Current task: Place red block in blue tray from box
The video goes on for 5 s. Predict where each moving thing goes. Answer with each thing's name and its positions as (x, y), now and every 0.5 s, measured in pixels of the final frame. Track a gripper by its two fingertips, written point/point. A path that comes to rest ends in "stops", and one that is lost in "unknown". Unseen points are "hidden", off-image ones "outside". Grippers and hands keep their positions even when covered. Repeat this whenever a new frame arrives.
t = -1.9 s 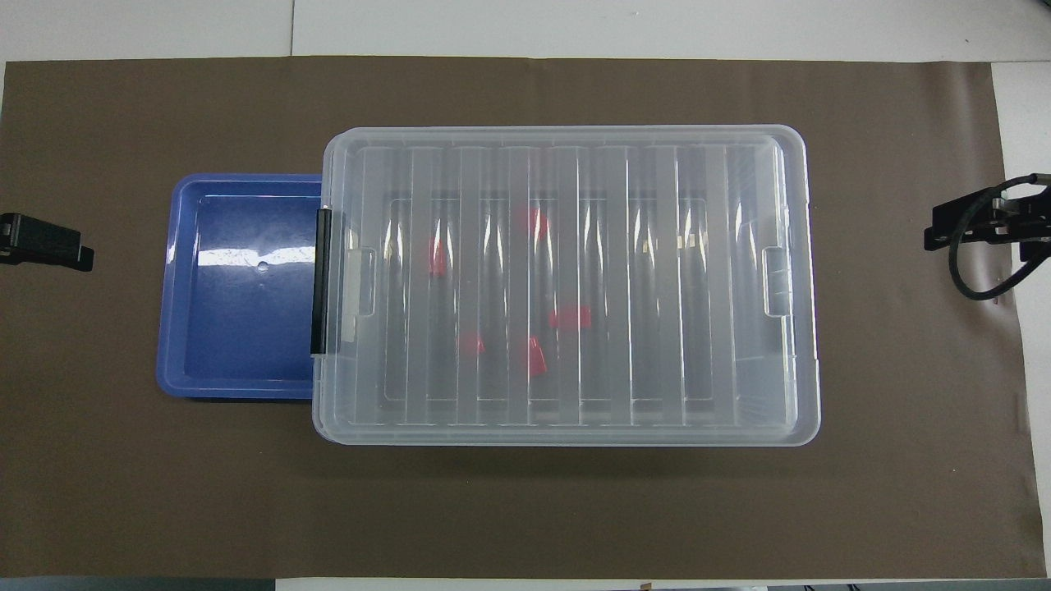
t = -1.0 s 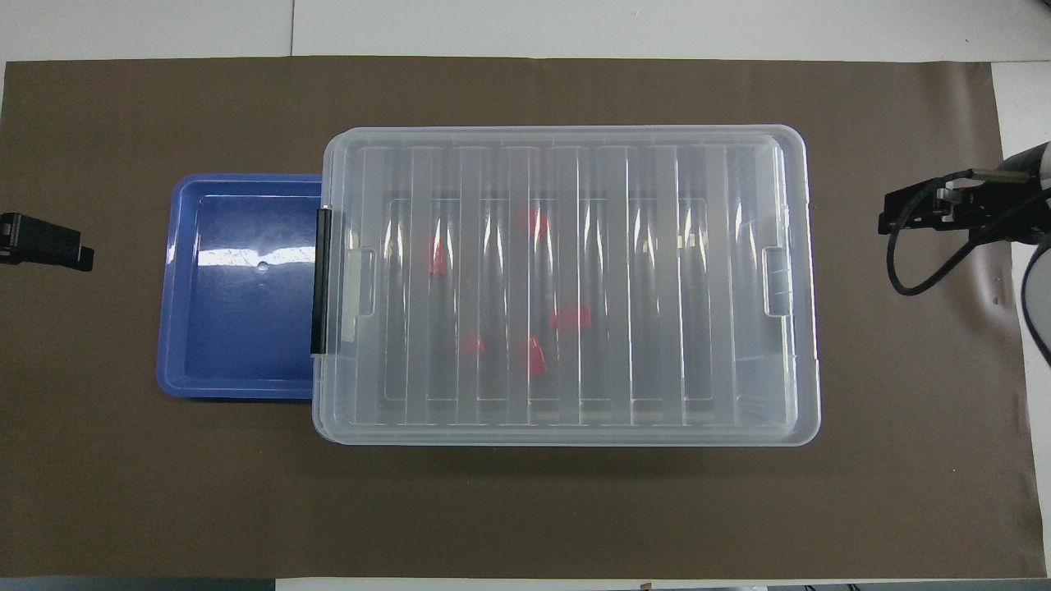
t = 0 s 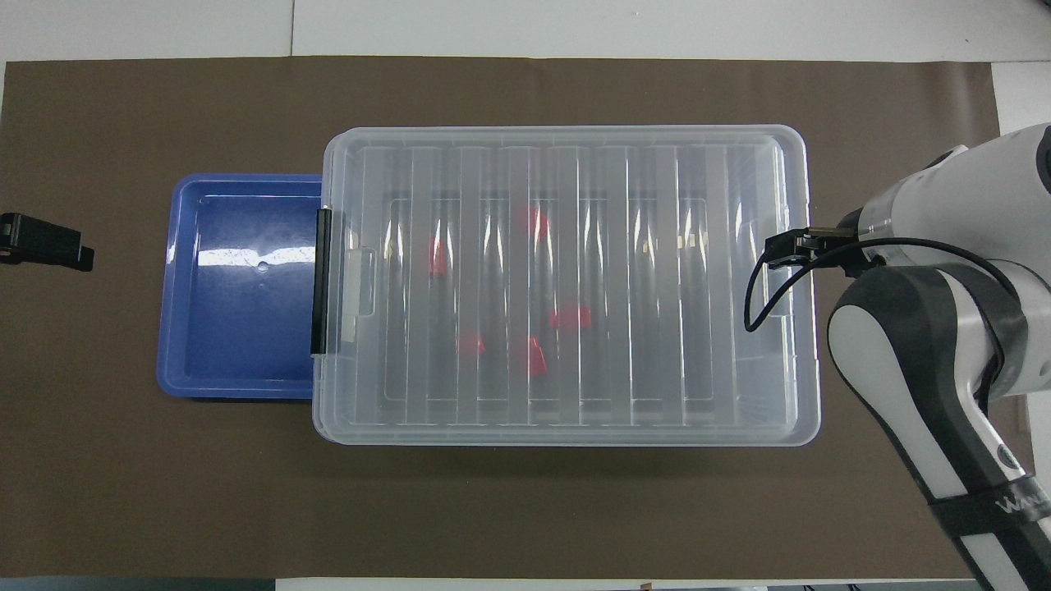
clear plastic lid: (567, 286) (567, 286) (594, 286) (622, 286) (653, 286) (680, 287) (704, 287) (721, 287) (733, 287) stops
robot's left gripper: (76, 257)/outside (76, 257)/outside (76, 257)/outside (76, 257)/outside (76, 257)/outside (76, 257)/outside (76, 257)/outside (80, 261)/outside (196, 258)/(110, 249) (355, 265)/(273, 257) (432, 255)/(362, 253)
robot's right gripper: (846, 265)/(776, 258) (862, 270)/(793, 266) (891, 268)/(822, 267) (916, 266)/(847, 269) (949, 266)/(880, 272) (976, 265)/(907, 274) (997, 265)/(929, 277) (1017, 266)/(949, 279) (1030, 267)/(962, 281) (1039, 252)/(968, 269) (1041, 238)/(964, 253)

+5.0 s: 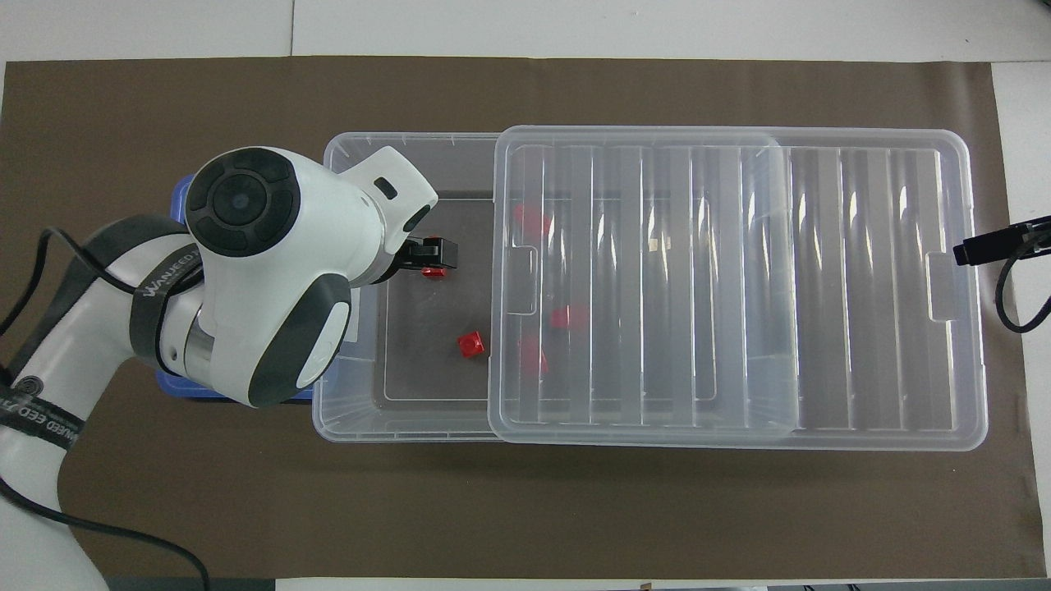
clear plastic lid: (736, 287) (736, 287) (736, 287) (736, 287) (736, 287) (736, 287) (736, 287) (736, 287) (736, 287) (728, 286) (683, 285)
red block: (434, 256) (434, 256) hidden hidden hidden (362, 253) (251, 248) (248, 248) (252, 252) stops
robot's left gripper: (435, 254)/(365, 253) (454, 251)/(390, 251) (460, 258)/(402, 258) (455, 259)/(418, 259) (442, 248)/(420, 248) (369, 259)/(343, 260) (248, 253)/(222, 255) (251, 254)/(229, 254) (256, 253)/(235, 254) (259, 239)/(198, 239) (212, 223)/(139, 222)
robot's right gripper: (1041, 238)/(963, 253) outside/(982, 252) (1043, 254)/(955, 257) (1017, 259)/(933, 261) (1018, 259)/(934, 261) (1020, 258)/(935, 260) (1010, 259)/(938, 261) (1018, 258)/(1013, 259) (983, 261)/(982, 262) (974, 266)/(974, 266) (914, 263)/(913, 263)

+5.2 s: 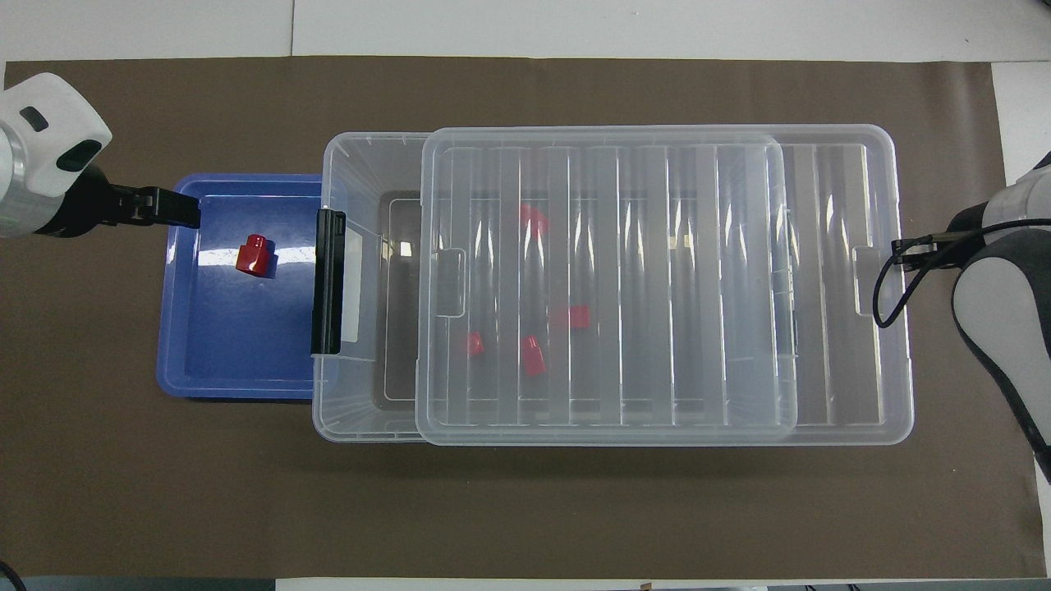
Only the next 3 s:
clear plastic lid: (662, 284) (619, 284) (593, 285) (571, 286) stops
robot's left gripper: (188, 214)/(110, 213) (108, 223)/(18, 221) (94, 237)/(3, 232) (102, 251)/(13, 244) (101, 248)/(12, 240) (111, 250)/(22, 240) (99, 252)/(9, 243)
robot's right gripper: (899, 263)/(898, 263) (857, 263)/(856, 262) (827, 264)/(826, 264) (814, 266)/(813, 266) (838, 265)/(824, 263) (998, 262)/(915, 252) (1021, 266)/(932, 254)

